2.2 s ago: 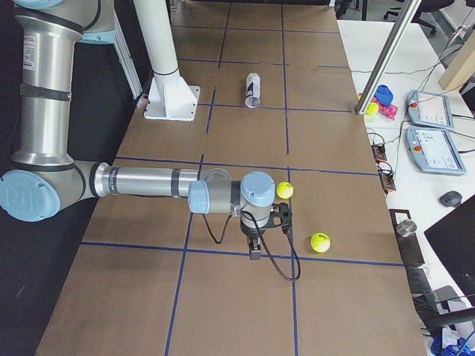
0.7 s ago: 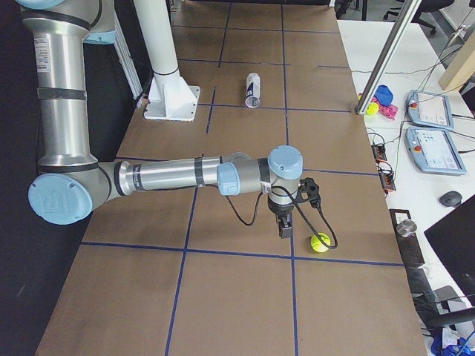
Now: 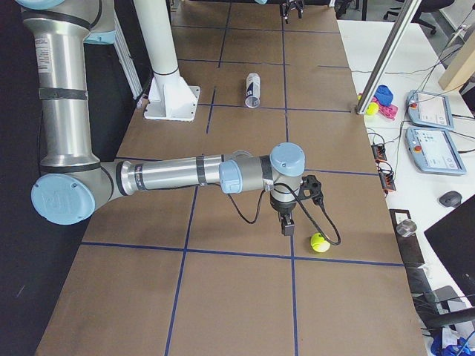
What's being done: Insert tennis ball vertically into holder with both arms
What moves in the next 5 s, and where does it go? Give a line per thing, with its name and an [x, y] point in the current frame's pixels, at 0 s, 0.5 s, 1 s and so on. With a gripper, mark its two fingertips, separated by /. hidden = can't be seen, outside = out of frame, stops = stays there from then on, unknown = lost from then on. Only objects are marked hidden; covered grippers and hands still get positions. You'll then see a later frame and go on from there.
robot's left gripper: [300, 19]/[288, 24] [292, 43]/[277, 46] [275, 70]/[259, 74] [267, 77]/[250, 81] [260, 84]/[244, 87] [260, 90]/[244, 93] [260, 95]/[244, 98] [260, 98]/[244, 101] [259, 99]/[244, 101] [259, 100]/[245, 102] [261, 98]/[249, 101]

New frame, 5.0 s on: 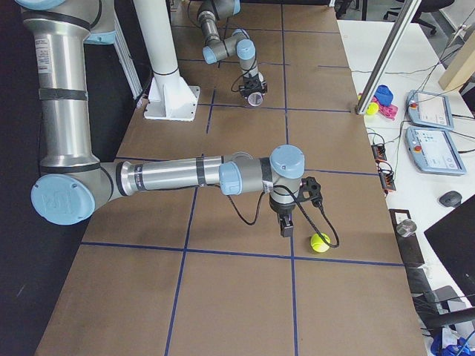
clear tennis ball can: [255, 89] [261, 82] [266, 74] [271, 70] [272, 73] [270, 79] [267, 85] stops
robot's left gripper: [262, 98]/[250, 100] [274, 84]/[260, 87] [282, 72]/[267, 77] [281, 62]/[266, 65] [282, 65]/[268, 67] [278, 75]/[264, 78] [275, 81]/[261, 84] stops
robot's right gripper: [277, 209]/[284, 233] [277, 208]/[284, 232] [277, 208]/[284, 232] [278, 207]/[285, 231] [278, 207]/[285, 231] [278, 207]/[285, 231] [278, 207]/[285, 231] [280, 200]/[289, 224] [284, 185]/[295, 205] [288, 176]/[299, 194] [290, 175]/[300, 191]

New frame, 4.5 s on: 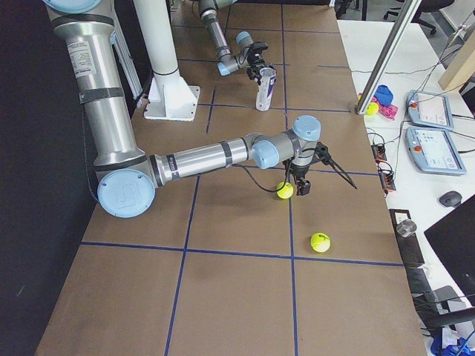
yellow tennis ball: [284, 190] [284, 190] [284, 190] [284, 180] [284, 148] [284, 117] [282, 91] [276, 78] [269, 64] [267, 65] [266, 71]
robot's right gripper: [288, 175]/[299, 194] [289, 175]/[300, 191] [284, 180]/[294, 196] [283, 185]/[290, 196] [286, 169]/[292, 181] [288, 123]/[292, 135] [284, 80]/[284, 91] [275, 60]/[274, 70] [271, 61]/[270, 70] [269, 64]/[268, 72] [269, 65]/[267, 74]

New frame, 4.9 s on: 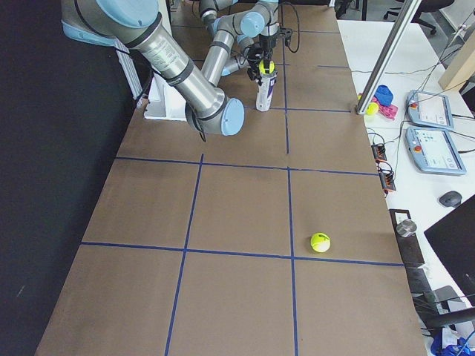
yellow tennis ball: [266, 67] [265, 80] [264, 93] [263, 102] hidden hidden hidden hidden [264, 102] stops
robot's right gripper: [269, 65]/[267, 73] [269, 67]/[268, 75] [271, 67]/[269, 76] [271, 62]/[270, 74] [283, 64]/[283, 76] [305, 94]/[312, 108] [319, 153]/[333, 169] [318, 208]/[334, 227] [313, 225]/[329, 242] [310, 231]/[327, 247] [310, 236]/[327, 252]

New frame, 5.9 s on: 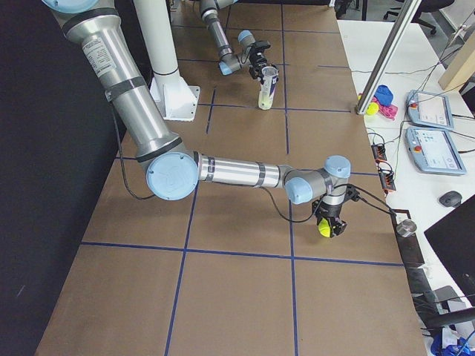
yellow tennis ball: [327, 227] [318, 177] [306, 131] [291, 94] [280, 67] [277, 63] [274, 64] [270, 75] [266, 87] [265, 91] [265, 92]
robot's left gripper: [278, 80]/[264, 83] [278, 80]/[264, 83] [278, 80]/[264, 83] [278, 80]/[264, 83] [277, 81]/[264, 84] [277, 81]/[264, 84] [277, 81]/[264, 84] [277, 81]/[264, 84] [277, 81]/[264, 84] [278, 76]/[263, 79] [283, 66]/[267, 70]
robot's right gripper: [319, 225]/[331, 236] [319, 177]/[327, 189] [299, 122]/[303, 133] [282, 78]/[283, 88] [277, 63]/[277, 73] [276, 57]/[276, 65] [271, 60]/[270, 68] [268, 60]/[268, 70] [268, 58]/[268, 70] [272, 64]/[274, 76] [284, 76]/[289, 89]

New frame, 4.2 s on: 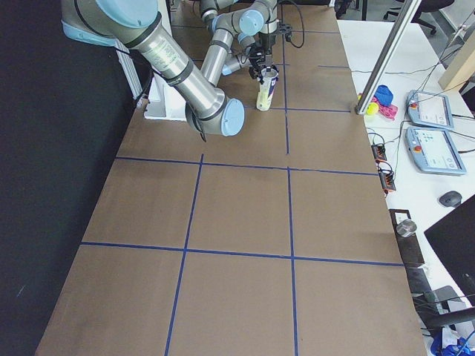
robot's left gripper: [278, 80]/[264, 83] [279, 73]/[263, 76] [289, 63]/[273, 67] [306, 52]/[293, 60] [322, 35]/[310, 46] [331, 16]/[318, 29] [320, 12]/[310, 23] [302, 5]/[294, 13] outside/[276, 0] outside outside
robot's right gripper: [268, 60]/[269, 72] [276, 68]/[279, 80] [291, 85]/[297, 99] [302, 121]/[314, 137] [294, 163]/[308, 183] [265, 205]/[277, 229] [244, 223]/[251, 249] stops

